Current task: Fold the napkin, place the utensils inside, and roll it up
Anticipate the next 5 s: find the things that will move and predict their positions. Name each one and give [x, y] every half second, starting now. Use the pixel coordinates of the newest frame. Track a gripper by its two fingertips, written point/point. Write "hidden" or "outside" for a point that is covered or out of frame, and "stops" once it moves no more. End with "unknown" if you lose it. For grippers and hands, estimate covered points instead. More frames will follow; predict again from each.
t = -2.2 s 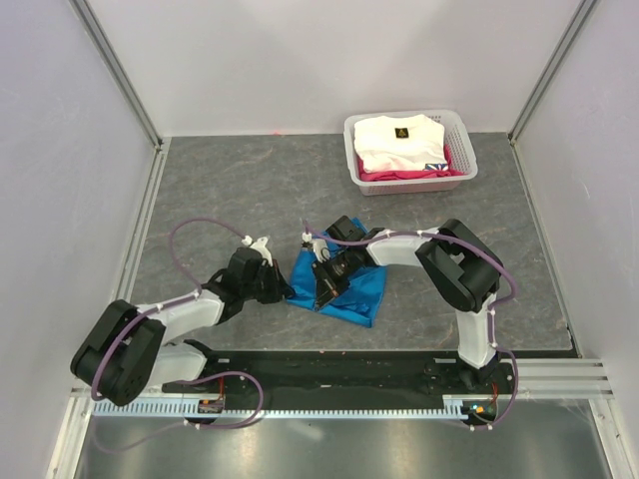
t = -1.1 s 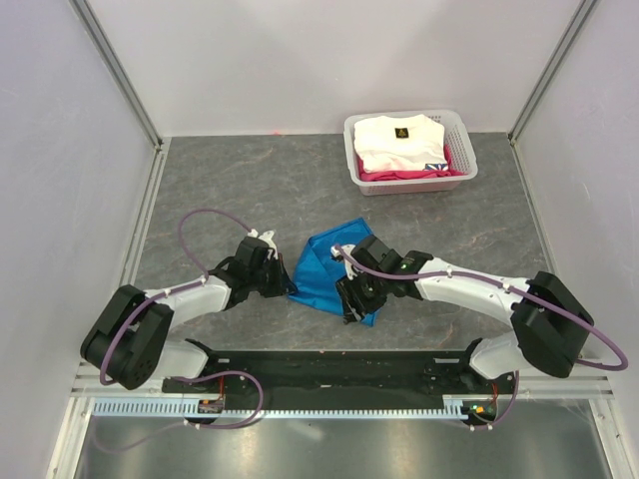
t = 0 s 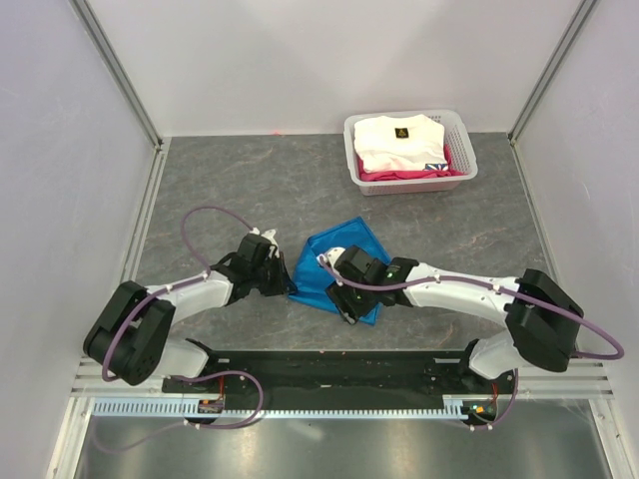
robot's left gripper: [295, 289]/[295, 289] [296, 289]/[296, 289] [296, 289]/[296, 289] [296, 289]/[296, 289] [296, 289]/[296, 289] [296, 290]/[296, 290] [291, 288]/[293, 288] [270, 287]/[285, 284] [278, 285]/[295, 283] [284, 288]/[296, 287] [294, 289]/[294, 289]
robot's right gripper: [343, 318]/[356, 306] [329, 314]/[340, 299] [329, 315]/[339, 300] [328, 313]/[337, 297] [325, 311]/[334, 295] [328, 306]/[335, 292] [327, 299]/[327, 299] [325, 305]/[325, 305] stops

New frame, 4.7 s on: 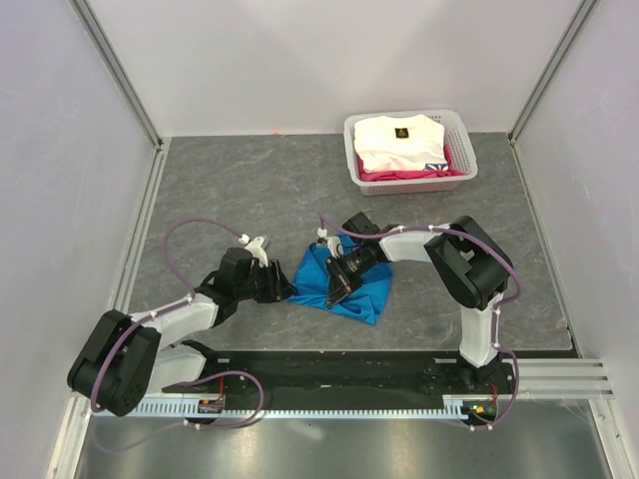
robot's left gripper: [286, 291]/[296, 290] [295, 287]/[295, 287] [296, 286]/[296, 286] [296, 287]/[296, 287] [297, 288]/[297, 288] [297, 289]/[297, 289] [299, 287]/[299, 287] stops
robot's right gripper: [328, 306]/[328, 306] [328, 303]/[332, 301] [348, 294]/[364, 281] [350, 309]/[366, 293] [355, 318]/[370, 304] [365, 314]/[371, 310] [365, 319]/[369, 316] [345, 307]/[363, 290] [320, 305]/[330, 288] [323, 311]/[333, 294] [325, 309]/[335, 290]

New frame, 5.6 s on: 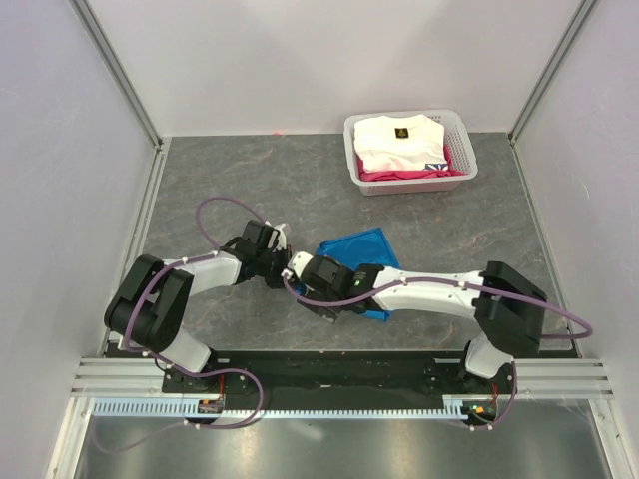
robot's right gripper: [326, 307]/[340, 282] [340, 302]/[356, 281] [345, 316]/[358, 300] [355, 319]/[361, 312] [364, 326]/[369, 322] [369, 337]/[381, 328] [363, 323]/[378, 311] [373, 320]/[376, 318] [377, 319]/[377, 319] [374, 322]/[379, 319] [342, 307]/[360, 289]

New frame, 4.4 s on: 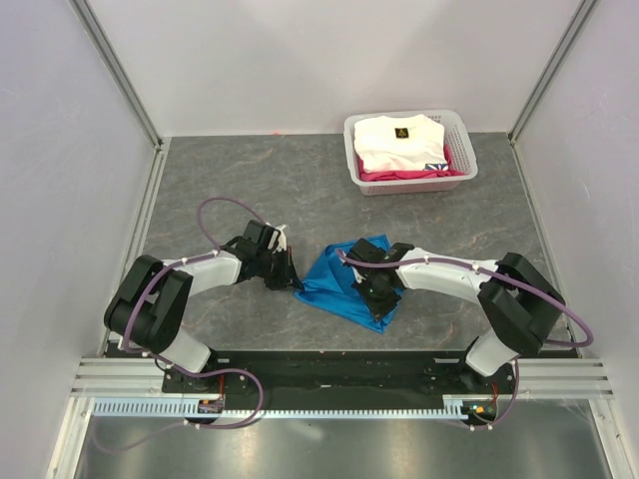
blue cloth napkin: [353, 282] [354, 282] [354, 282] [354, 282] [354, 282] [352, 287] [352, 295] [354, 297] stops
robot's left gripper: [302, 288]/[302, 288] [302, 288]/[302, 288] [302, 288]/[302, 288] [302, 287]/[302, 287] [301, 288]/[301, 288] [284, 283]/[301, 280] [282, 284]/[298, 283] [288, 286]/[303, 287] [291, 293]/[302, 294] [295, 300]/[302, 301] [299, 297]/[303, 298]
robot's right gripper: [376, 320]/[376, 320] [352, 308]/[370, 293] [321, 307]/[338, 283] [321, 314]/[332, 296] [327, 311]/[333, 301] [325, 313]/[326, 310] [327, 320]/[328, 319] [328, 321]/[328, 320] stops

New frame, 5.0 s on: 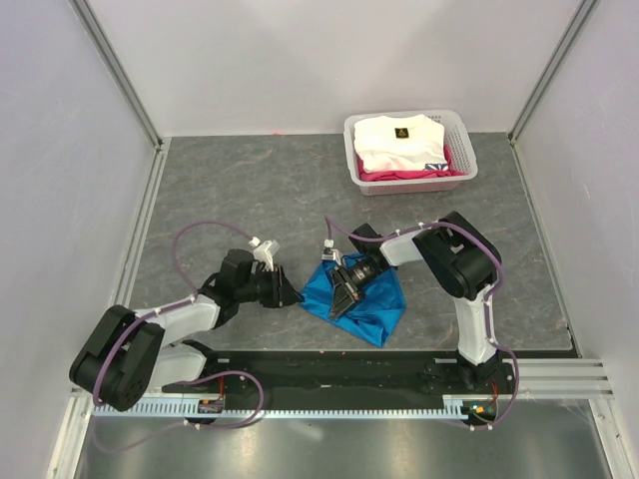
blue cloth napkin: [357, 297] [357, 298] [357, 298] [357, 294] [357, 290] [356, 288] [355, 285] [355, 284] [354, 283] [355, 291] [355, 300]
robot's left gripper: [299, 297]/[303, 298] [302, 293]/[306, 293] [304, 291]/[304, 291] [304, 288]/[304, 288] [305, 286]/[305, 286] [304, 285]/[304, 285] [305, 286]/[305, 286] [305, 285]/[305, 285] [307, 284]/[307, 284] [293, 272]/[309, 270] [288, 288]/[306, 287]
robot's right gripper: [331, 317]/[332, 317] [331, 317]/[332, 317] [328, 313]/[333, 313] [330, 300]/[342, 294] [321, 312]/[336, 295] [326, 320]/[340, 302] [329, 314]/[340, 300] [331, 311]/[343, 293] [334, 307]/[339, 299] [332, 310]/[333, 308] [330, 322]/[331, 321]

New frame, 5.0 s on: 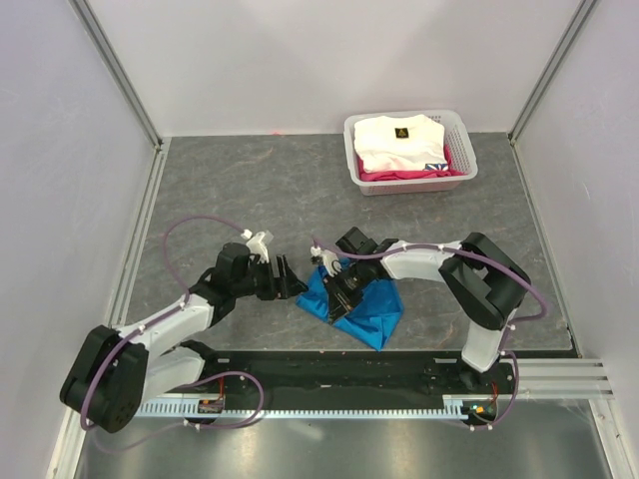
robot's left gripper: [289, 288]/[307, 287] [296, 291]/[312, 290] [306, 292]/[308, 292] [308, 292]/[308, 292] [306, 292]/[306, 292] [306, 294]/[306, 294] [309, 286]/[311, 286] [290, 284]/[308, 281] [288, 296]/[306, 294] [295, 293]/[311, 292] [304, 299]/[309, 299]
robot's right gripper: [330, 321]/[331, 321] [331, 321]/[331, 321] [331, 320]/[332, 320] [328, 307]/[338, 298] [318, 322]/[332, 298] [323, 321]/[335, 299] [321, 307]/[326, 299] [320, 308]/[322, 305] [320, 311]/[322, 309] [322, 315]/[323, 314] [324, 317]/[325, 317]

